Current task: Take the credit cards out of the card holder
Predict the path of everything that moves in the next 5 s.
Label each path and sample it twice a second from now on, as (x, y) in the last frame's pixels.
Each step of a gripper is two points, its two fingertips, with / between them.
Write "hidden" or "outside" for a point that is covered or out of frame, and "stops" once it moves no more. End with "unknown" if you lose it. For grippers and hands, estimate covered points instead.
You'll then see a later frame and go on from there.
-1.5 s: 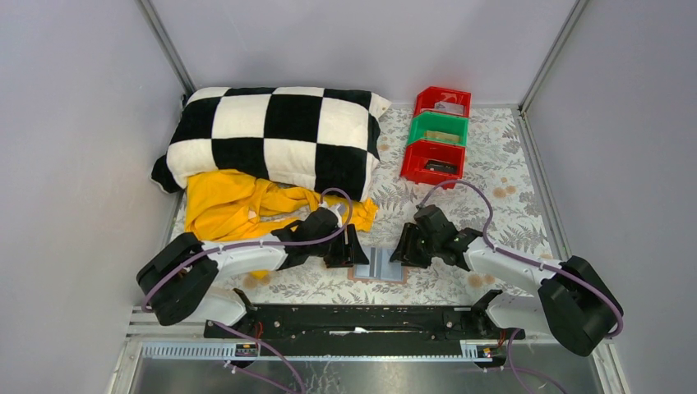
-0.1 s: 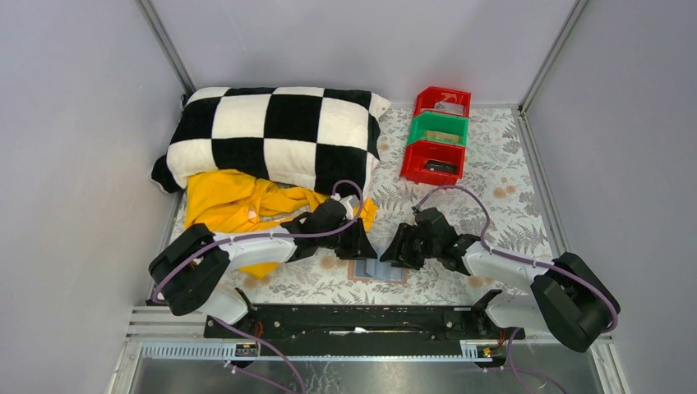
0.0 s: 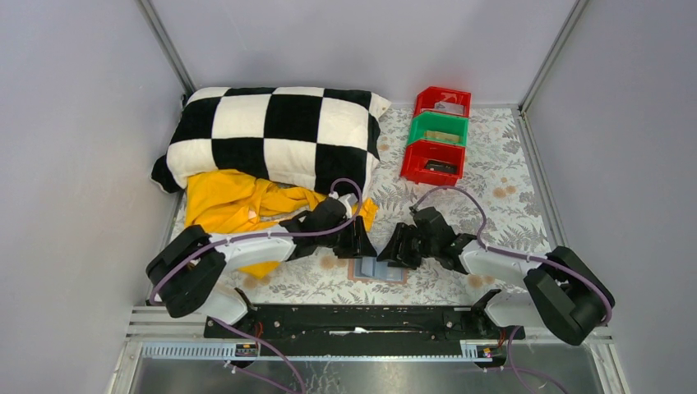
robot's left gripper: (365, 255)/(376, 253) (335, 232)/(348, 228) (334, 234)/(348, 230) (345, 244)/(358, 241) (345, 244)/(359, 241) (341, 237)/(355, 235) (339, 234)/(353, 232) (347, 241)/(360, 238) (345, 255)/(358, 252) stops
robot's right gripper: (377, 259)/(387, 263) (359, 254)/(368, 257) (357, 251)/(368, 254) (382, 264)/(399, 268) (365, 261)/(379, 265) (355, 258)/(368, 261) (353, 260)/(366, 263) (375, 250)/(391, 253) (382, 264)/(399, 268) (381, 257)/(399, 260) (375, 259)/(392, 262)

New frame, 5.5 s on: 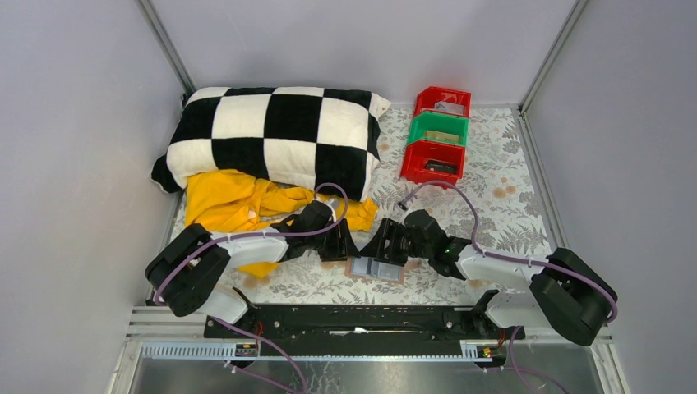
robot's left gripper: (348, 258)/(360, 255) (330, 238)/(342, 234) (338, 241)/(350, 239) (364, 257)/(375, 256) (368, 260)/(377, 259) (370, 262)/(377, 261) (373, 260)/(380, 259) (367, 258)/(374, 257) stops
robot's right gripper: (360, 253)/(374, 257) (356, 257)/(369, 261) (363, 246)/(374, 249) (385, 260)/(394, 263) stops

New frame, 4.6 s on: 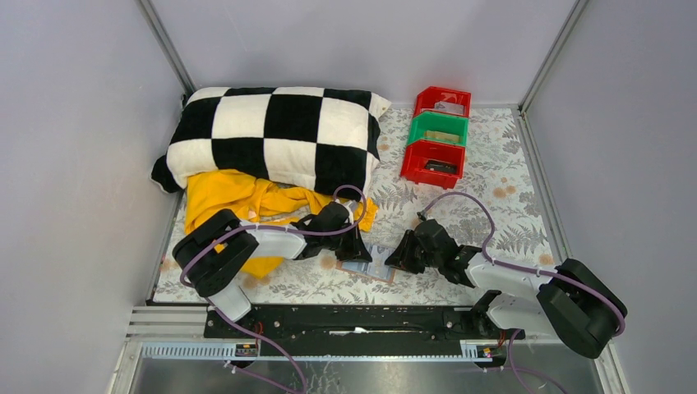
silver credit card: (377, 259) (374, 260) (371, 261) (367, 259) (366, 259) (365, 259) (363, 257) (362, 256) (361, 256) (360, 253) (361, 246)
robot's left gripper: (372, 260)/(372, 260) (368, 257)/(368, 257) (361, 258)/(361, 258) (358, 256)/(358, 256) (358, 256)/(358, 256) (358, 256)/(358, 256) (355, 254)/(355, 254) (359, 258)/(363, 257) (362, 258)/(362, 258) (355, 250)/(355, 250) (357, 245)/(357, 245)
robot's right gripper: (386, 261)/(391, 263) (390, 260)/(395, 262) (385, 252)/(391, 255) (375, 257)/(381, 259) (378, 256)/(384, 258) (373, 257)/(379, 259) (373, 258)/(378, 260) (372, 258)/(378, 260) (372, 258)/(377, 260) (371, 255)/(384, 258) (361, 244)/(368, 247)

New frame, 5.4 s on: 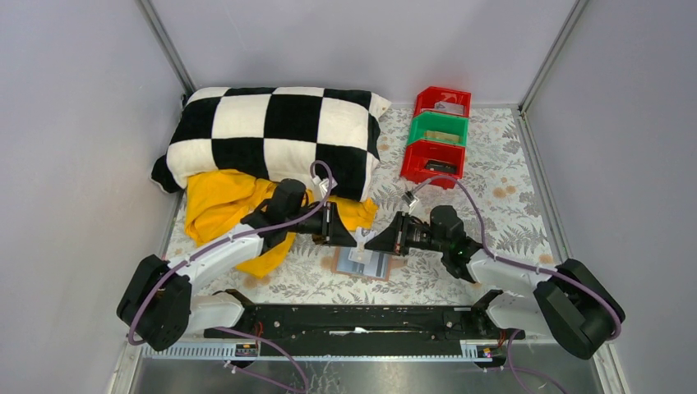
silver credit card: (363, 246) (389, 178) (413, 116) (427, 92) (435, 85) (444, 95) (444, 104) stops
robot's left gripper: (355, 244)/(357, 244) (330, 200)/(341, 200) (307, 180)/(323, 178) (281, 159)/(301, 158) (285, 159)/(308, 158) (287, 160)/(309, 158) (291, 162)/(312, 158) (290, 164)/(311, 160) (289, 165)/(312, 161) (293, 186)/(316, 182) (327, 236)/(347, 236)
robot's right gripper: (365, 245)/(365, 245) (389, 178)/(389, 178) (415, 102)/(415, 102) (427, 96)/(427, 96) (437, 73)/(437, 73) (447, 90)/(447, 90) (448, 98)/(448, 98) (446, 95)/(445, 102) (441, 89)/(442, 100) (422, 97)/(431, 107) (397, 226)/(409, 230)

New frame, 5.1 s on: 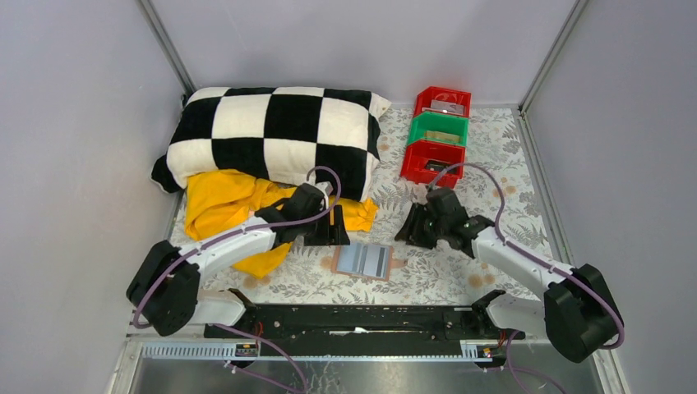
robot's left gripper: (329, 242)/(349, 241) (342, 250)/(358, 249) (344, 250)/(359, 249) (349, 256)/(355, 255) (354, 264)/(361, 263) (337, 252)/(348, 250) (340, 256)/(349, 255) (342, 265)/(351, 264) (325, 241)/(336, 241) (337, 250)/(346, 250) (346, 258)/(354, 257)
robot's right gripper: (395, 238)/(406, 241) (389, 254)/(397, 256) (382, 255)/(391, 258) (379, 260)/(387, 262) (381, 254)/(389, 257) (377, 259)/(383, 261) (373, 259)/(380, 261) (367, 253)/(372, 255) (351, 260)/(357, 262) (363, 252)/(369, 253) (365, 259)/(371, 261)

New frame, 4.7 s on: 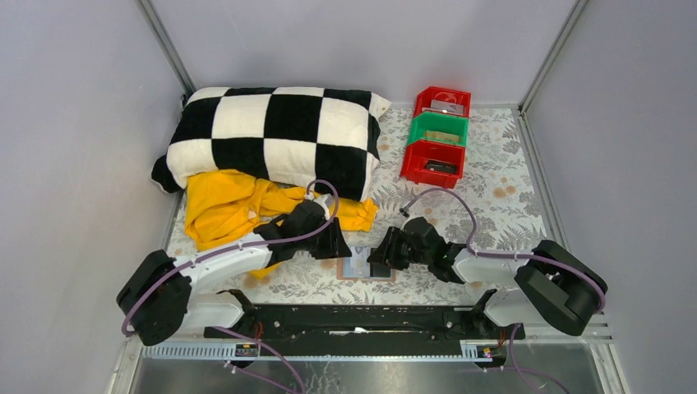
silver credit card: (360, 261) (363, 260) (372, 259) (382, 255) (395, 218) (420, 143) (432, 113) (434, 110) (435, 111) (437, 111) (445, 108)
robot's left gripper: (342, 254)/(351, 253) (344, 264)/(352, 262) (345, 263)/(353, 262) (345, 263)/(353, 262) (338, 247)/(349, 246) (323, 228)/(337, 227) (317, 225)/(330, 224) (313, 218)/(326, 216) (312, 219)/(325, 218) (317, 223)/(329, 221) (328, 243)/(340, 240)
robot's right gripper: (367, 259)/(374, 260) (365, 259)/(370, 262) (371, 261)/(371, 261) (390, 256)/(390, 256) (399, 218)/(399, 218) (425, 139)/(425, 139) (443, 97)/(443, 97) (440, 103)/(440, 103) (446, 95)/(447, 103) (452, 99)/(454, 110) (413, 147)/(421, 152)

